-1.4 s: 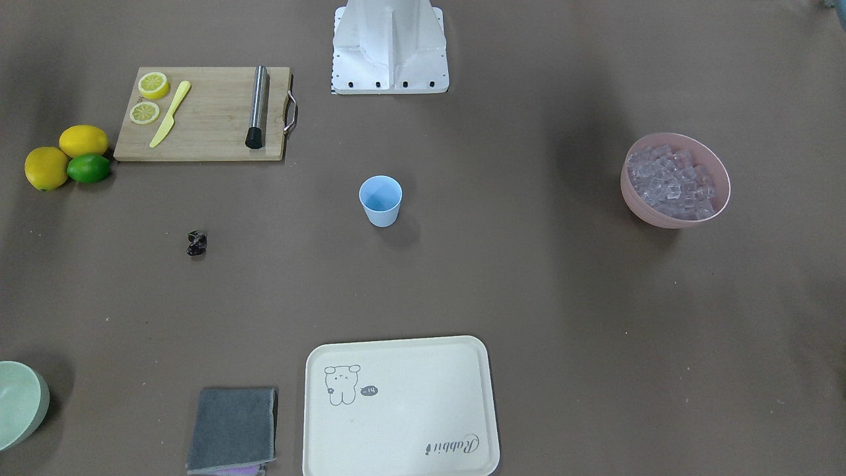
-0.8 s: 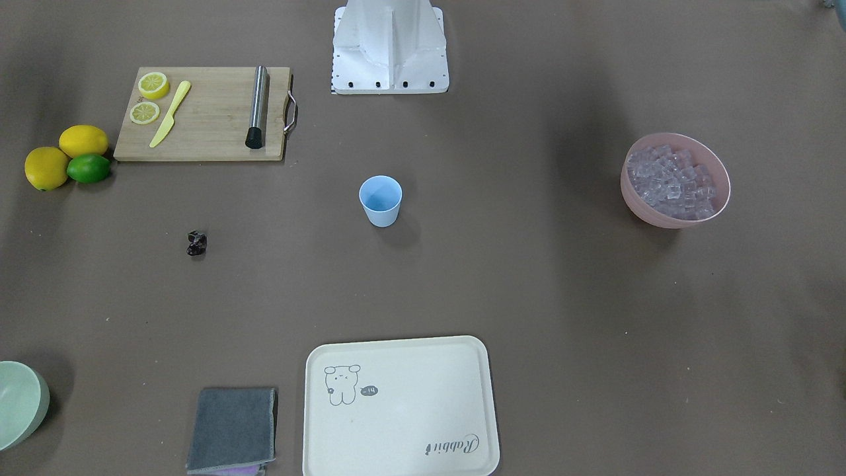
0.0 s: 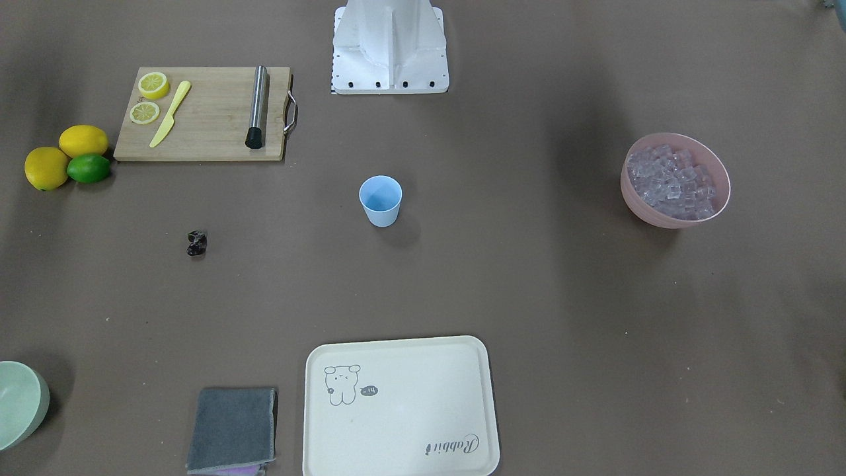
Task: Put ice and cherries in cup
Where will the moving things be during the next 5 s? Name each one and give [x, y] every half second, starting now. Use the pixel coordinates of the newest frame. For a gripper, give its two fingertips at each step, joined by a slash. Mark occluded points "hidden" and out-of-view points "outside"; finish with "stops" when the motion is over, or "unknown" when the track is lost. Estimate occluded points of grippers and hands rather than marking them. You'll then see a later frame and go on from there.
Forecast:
robot's left gripper: outside outside outside outside outside outside outside outside/[818, 161] [792, 185]/[739, 167] [710, 188]/[663, 170] [687, 197]/[643, 179]

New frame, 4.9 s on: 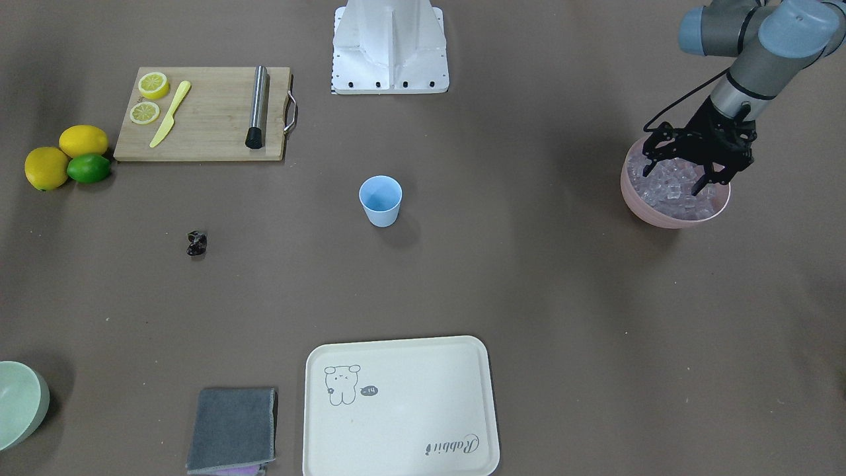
robot's left gripper: [691, 193]/[646, 175] [684, 204]/[640, 186] [684, 207]/[640, 189] [682, 211]/[639, 193] [684, 209]/[640, 191] [684, 208]/[641, 190] [683, 206]/[640, 188] [683, 204]/[641, 187] [673, 202]/[647, 192] [668, 200]/[650, 193] [665, 196]/[654, 192]

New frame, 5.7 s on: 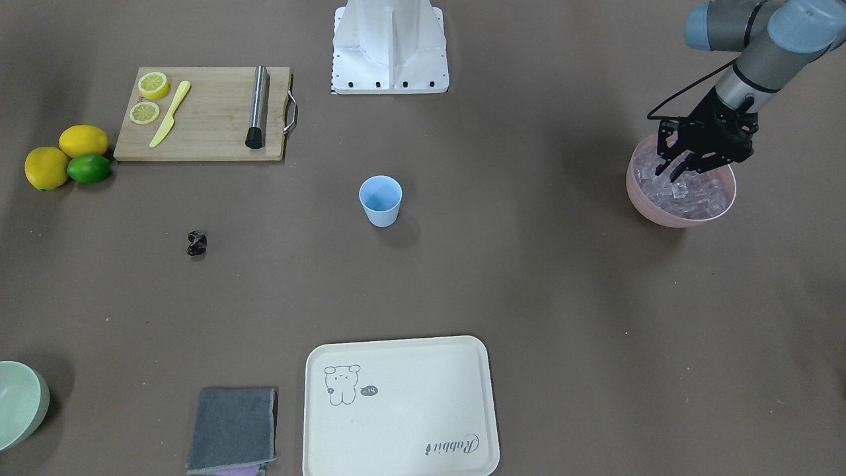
clear ice cube: [662, 181] [644, 190] [627, 199] [517, 184] [435, 175] [380, 175] [384, 180] [385, 189] [386, 198] [386, 206] [386, 206]
robot's left gripper: [670, 179]/[659, 174] [696, 183]/[684, 177] [649, 200]/[637, 193] [528, 185]/[516, 177] [418, 173]/[406, 166] [388, 173]/[377, 166] [391, 177]/[380, 172] [409, 185]/[372, 167] [470, 170]/[421, 153] [622, 150]/[570, 144] [710, 151]/[658, 146]

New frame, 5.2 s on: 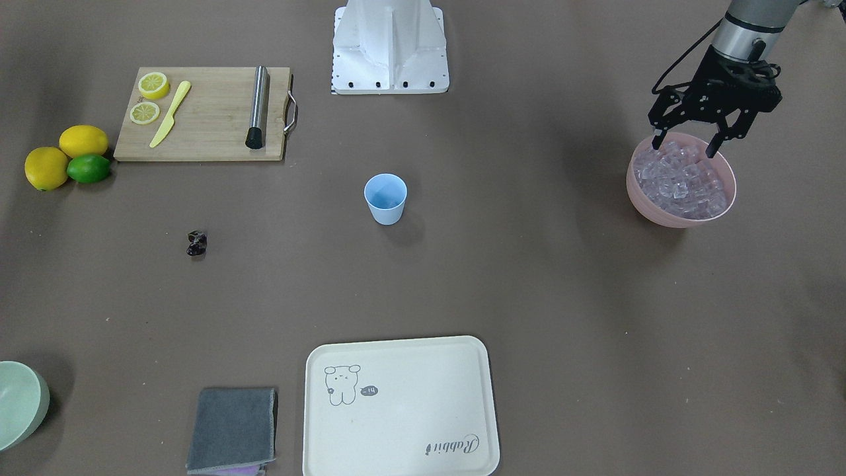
robot's left gripper: [707, 156]/[657, 148] [710, 162]/[662, 149] [714, 169]/[668, 154] [707, 171]/[665, 153] [706, 164]/[665, 146] [715, 158]/[673, 141] [713, 158]/[672, 142] [711, 158]/[670, 142] [704, 158]/[670, 145] [695, 157]/[672, 148] [689, 155]/[675, 150]

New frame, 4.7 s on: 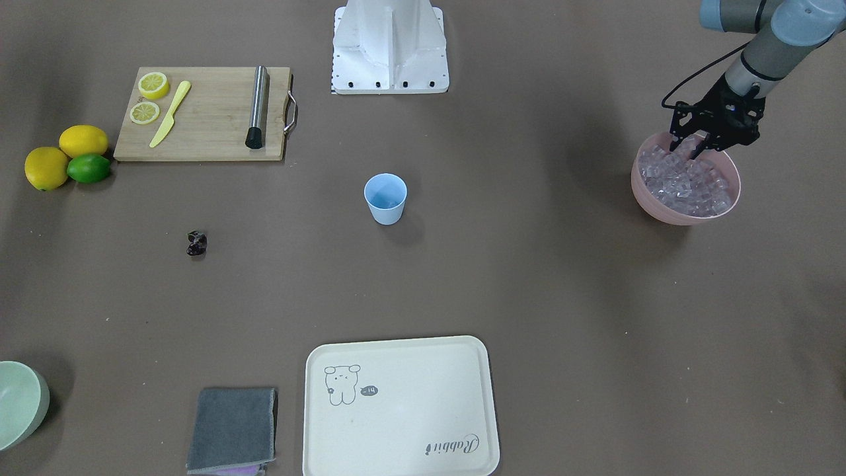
clear ice cube: [687, 148] [677, 151] [667, 153] [656, 156] [546, 165] [429, 176] [392, 181] [387, 184] [385, 196] stops
robot's left gripper: [693, 156]/[673, 148] [689, 155]/[675, 150] [685, 152]/[671, 146] [660, 165]/[646, 157] [546, 182]/[530, 173] [408, 184]/[392, 176] [392, 208]/[377, 202] [387, 197]/[372, 191] [387, 195]/[371, 188] [418, 187]/[374, 168] [525, 173]/[477, 156]

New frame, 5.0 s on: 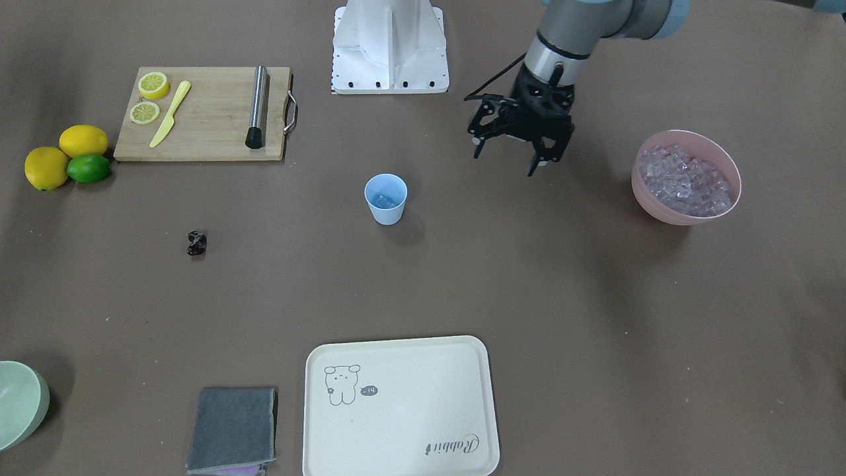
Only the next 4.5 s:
robot's left gripper: [529, 172]/[481, 155] [647, 138]/[598, 120] [690, 143]/[645, 122] [699, 153]/[660, 131] [696, 152]/[671, 137] [692, 154]/[669, 141] [696, 155]/[674, 142] [701, 173]/[677, 159] [711, 178]/[686, 164] [711, 180]/[687, 165]

